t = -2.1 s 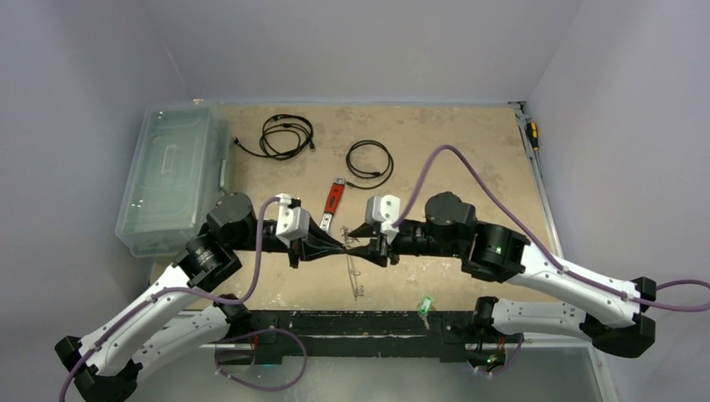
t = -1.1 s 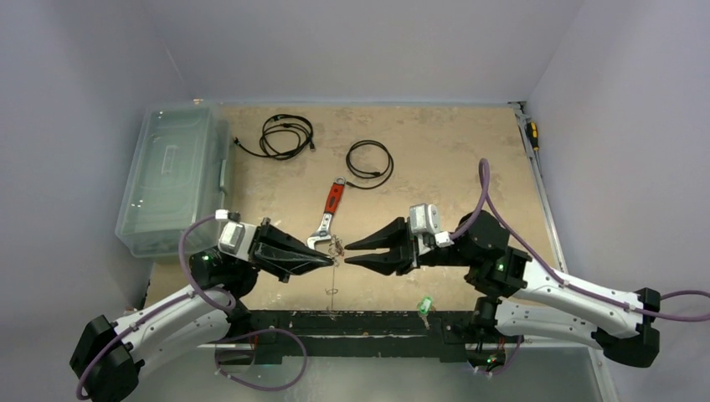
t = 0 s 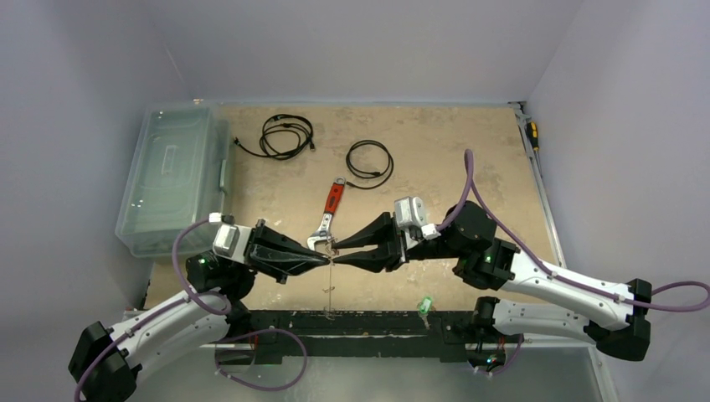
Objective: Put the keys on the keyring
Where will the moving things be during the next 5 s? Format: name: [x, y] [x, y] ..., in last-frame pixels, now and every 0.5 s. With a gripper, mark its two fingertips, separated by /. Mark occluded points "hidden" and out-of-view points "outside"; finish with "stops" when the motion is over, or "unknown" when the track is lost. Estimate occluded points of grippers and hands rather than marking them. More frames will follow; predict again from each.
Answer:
metal keyring plate with small rings: [332, 275] [333, 274] [335, 268] [331, 256] [327, 240] [333, 245] [343, 255] [346, 259] [346, 258] [343, 259] [341, 261]
key with red tag: [336, 249] [337, 249] [338, 240] [338, 227] [342, 216] [344, 221] [350, 229] [352, 232] [350, 231] stops
robot's left gripper: [329, 255]/[329, 257] [331, 252]/[330, 254] [334, 244]/[333, 245] [337, 230]/[337, 232] [338, 230]/[338, 231] [341, 232]/[341, 233] [344, 238]/[344, 239] [345, 241]/[345, 242] [346, 233]/[346, 244] [334, 226]/[337, 246] [338, 233]/[339, 239]
robot's right gripper: [333, 259]/[332, 248] [333, 260]/[332, 246] [333, 253]/[333, 239] [335, 250]/[336, 234] [335, 241]/[336, 236] [339, 243]/[340, 235] [344, 247]/[344, 240] [345, 243]/[345, 243] [345, 242]/[345, 242] [337, 243]/[337, 243] [339, 245]/[339, 245]

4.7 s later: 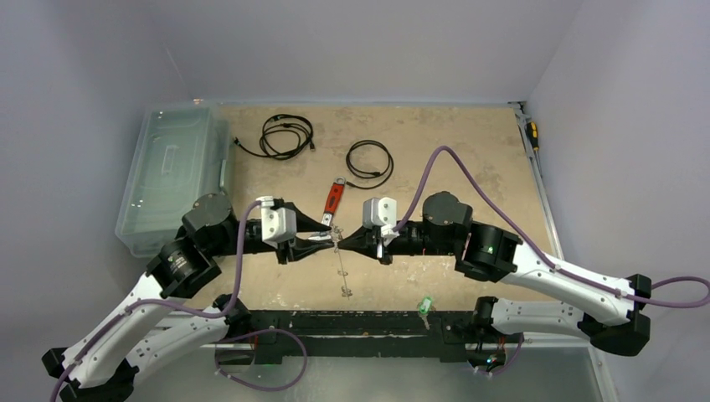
robot's left gripper: [334, 230]/[335, 242] [342, 236]/[342, 239] [337, 242]/[337, 244] [338, 239]/[338, 252] [342, 246]/[342, 247] [339, 248]/[339, 250] [337, 247]/[337, 249] [335, 240]/[336, 241] [336, 243]/[336, 244] [339, 250]/[339, 252] [344, 254]/[344, 258]
robot's right gripper: [338, 244]/[338, 244] [340, 245]/[340, 245] [341, 246]/[341, 246] [341, 246]/[341, 246] [342, 246]/[342, 246] [348, 248]/[350, 234] [337, 251]/[338, 238] [334, 247]/[334, 237] [334, 250]/[335, 242] [333, 257]/[333, 254] [337, 263]/[337, 263]

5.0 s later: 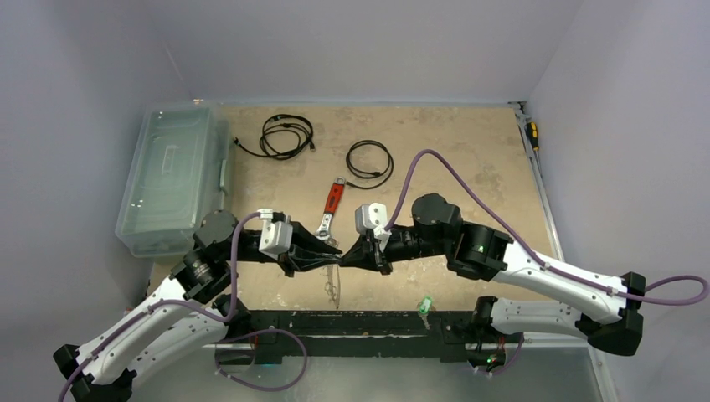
metal keyring plate with small rings: [333, 272] [330, 270] [331, 262] [336, 261] [342, 265] [352, 271] [356, 274] [346, 279] [346, 275] [345, 270] [345, 268]
key with red tag: [335, 244] [331, 243] [333, 237] [342, 237] [351, 241] [362, 246] [366, 245] [352, 245] [345, 238] [338, 231] [334, 228]
robot's left gripper: [344, 253]/[344, 258] [342, 236]/[342, 259] [330, 231]/[332, 255] [326, 228]/[328, 245] [341, 231]/[342, 247] [346, 241]/[345, 257] [338, 225]/[341, 237] [329, 215]/[335, 227] [286, 198]/[312, 210] stops
robot's right gripper: [337, 263]/[337, 263] [335, 260]/[335, 260] [330, 246]/[330, 246] [335, 244]/[335, 244] [345, 254]/[345, 254] [349, 258]/[349, 258] [363, 258]/[363, 258] [359, 246]/[359, 246] [335, 256]/[359, 239] [358, 259]/[378, 254] [366, 269]/[378, 265]

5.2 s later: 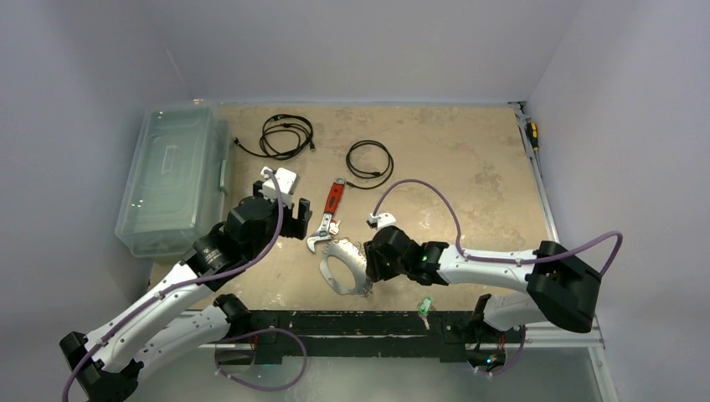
metal keyring plate with small rings: [345, 268] [345, 268] [345, 268] [345, 268] [345, 262] [347, 273] [348, 284] [346, 282] [344, 281] [336, 284] [334, 280]
key with red tag: [334, 228] [334, 228] [334, 228] [334, 228] [335, 227] [356, 263] [373, 288] [373, 281] [370, 277] [354, 284] [352, 277]
robot's left gripper: [283, 200]/[309, 211] [283, 199]/[308, 209] [283, 199]/[308, 209] [283, 199]/[308, 209] [294, 200]/[316, 213] [327, 222]/[334, 243] [333, 246]/[332, 268] [339, 252]/[338, 264] stops
robot's right gripper: [367, 271]/[377, 267] [370, 273]/[379, 269] [371, 274]/[377, 271] [373, 278]/[374, 277] [371, 269]/[371, 269] [352, 251]/[352, 251] [348, 267]/[348, 267] [343, 265]/[343, 265] [342, 263]/[342, 263] stops

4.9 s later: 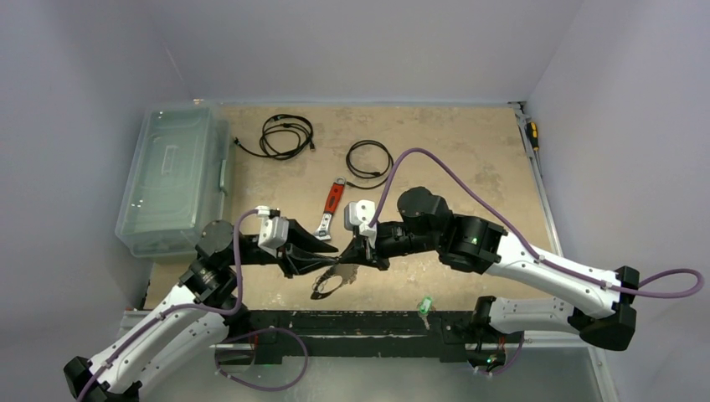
metal keyring plate with small rings: [334, 280] [336, 281] [335, 279] [338, 284] [342, 302] [341, 331] [341, 334] [341, 334] [341, 334] [337, 334] [339, 318]
key with red tag: [352, 278] [355, 274] [350, 264] [329, 279] [316, 281] [315, 297] [315, 299] [315, 299] [315, 299] [311, 298] [316, 281]
robot's left gripper: [339, 251]/[339, 259] [340, 260]/[340, 262] [336, 253]/[336, 255] [335, 254]/[335, 255] [335, 254]/[335, 255] [327, 218]/[340, 248] [286, 193]/[315, 210] [280, 193]/[310, 208] stops
robot's right gripper: [339, 259]/[339, 259] [338, 264]/[338, 264] [338, 278]/[335, 256] [335, 258]/[336, 236] [337, 259]/[338, 241] [337, 257]/[347, 232] [338, 299]/[352, 281] [330, 306]/[343, 292] [334, 322]/[349, 302] [331, 316]/[348, 296] [336, 297]/[352, 282]

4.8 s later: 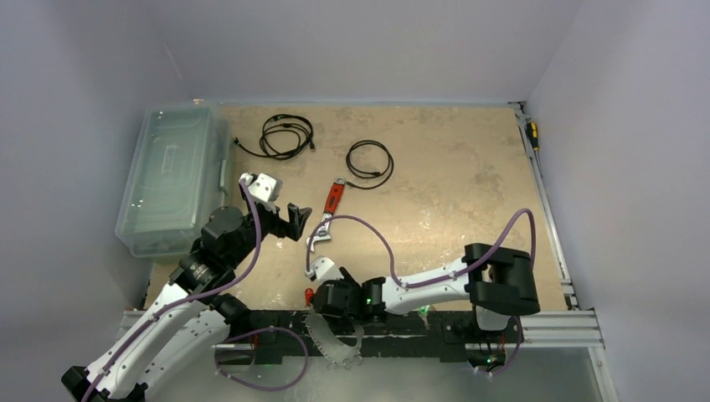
metal keyring plate with small rings: [335, 334] [346, 285] [353, 258] [353, 257] [353, 257] [353, 257] [353, 257] [352, 257] [355, 252] [361, 245] [367, 246]
key with red tag: [309, 298] [329, 248] hidden hidden hidden hidden hidden hidden [351, 228] hidden [361, 264]
robot's left gripper: [280, 193]/[310, 208] [280, 193]/[310, 209] [278, 193]/[308, 207] [281, 201]/[311, 211] [305, 232]/[328, 240] [308, 219]/[331, 231] [308, 219]/[330, 231] [308, 218]/[330, 231] [307, 216]/[329, 229] [319, 215]/[338, 232] [338, 215]/[346, 238]
robot's right gripper: [330, 309]/[346, 292] [351, 259]/[370, 250] [358, 231]/[377, 223] [342, 262]/[357, 253] [343, 278]/[355, 272] [346, 288]/[355, 284] [348, 289]/[354, 287] [351, 286]/[352, 286] [363, 276]/[363, 276] [377, 262]/[377, 262] [376, 239]/[376, 239]

